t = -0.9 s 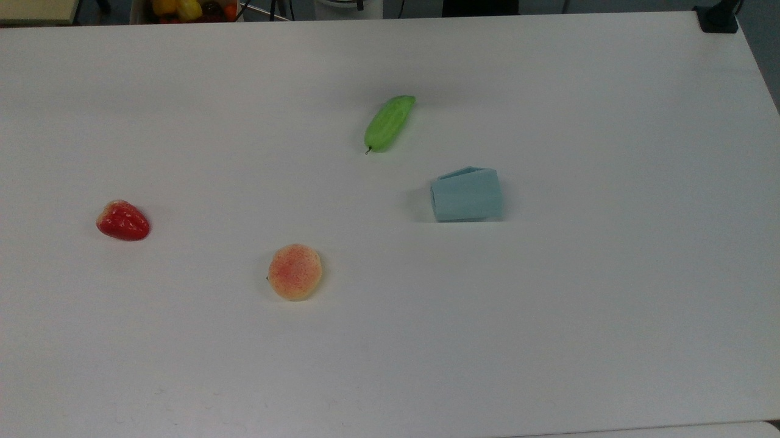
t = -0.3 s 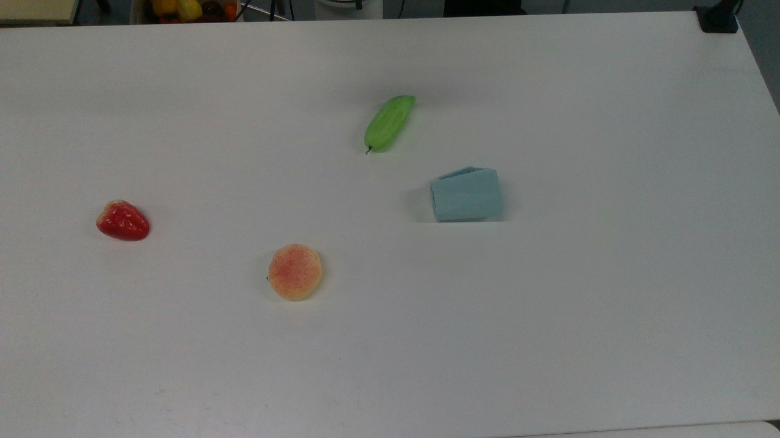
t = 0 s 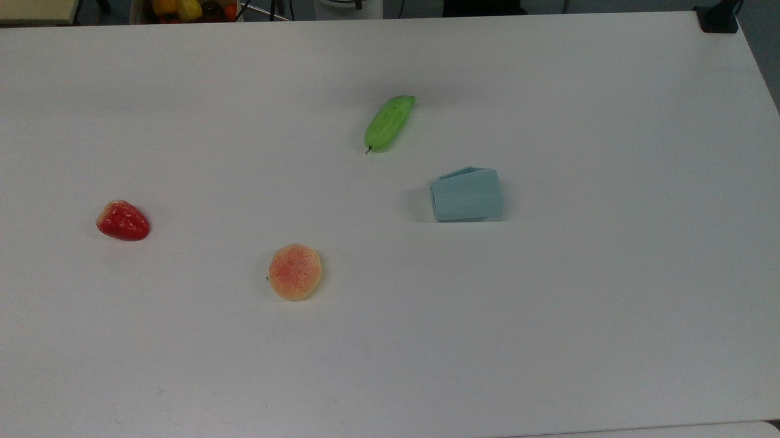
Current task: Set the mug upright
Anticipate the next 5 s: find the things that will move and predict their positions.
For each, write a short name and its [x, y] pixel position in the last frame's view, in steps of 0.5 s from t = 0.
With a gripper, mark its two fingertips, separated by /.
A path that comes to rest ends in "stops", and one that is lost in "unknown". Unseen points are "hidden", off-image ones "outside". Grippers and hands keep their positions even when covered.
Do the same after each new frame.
gripper: [288, 15]/[356, 9] [287, 10]/[354, 5] [277, 9]/[345, 4] outside outside [459, 44]/[520, 52] [488, 96]/[540, 111] [493, 140]/[536, 156] [480, 171]/[521, 189] [461, 184]/[490, 199] [458, 188]/[463, 191]

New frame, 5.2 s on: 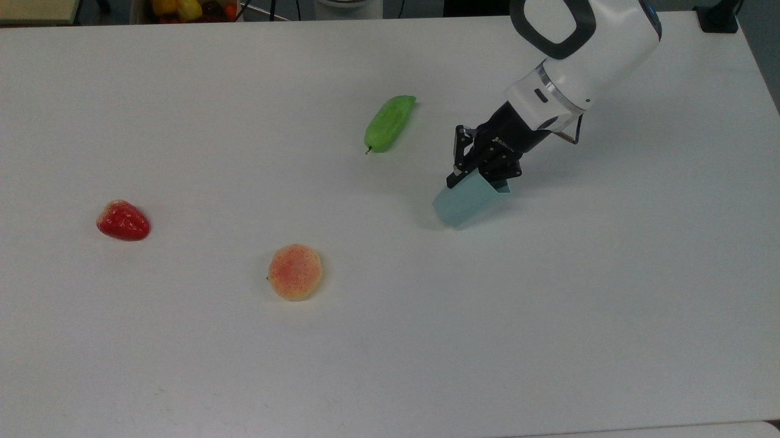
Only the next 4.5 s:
light blue faceted mug: [469, 197] [488, 141] [460, 115] [421, 150] [414, 187] stops
gripper: [453, 187]/[456, 188] [460, 138]/[463, 139] [433, 117]/[437, 117] [400, 169]/[402, 168] [391, 206]/[394, 205] [386, 211]/[403, 203] [372, 209]/[421, 185] [337, 104]/[402, 94] outside outside

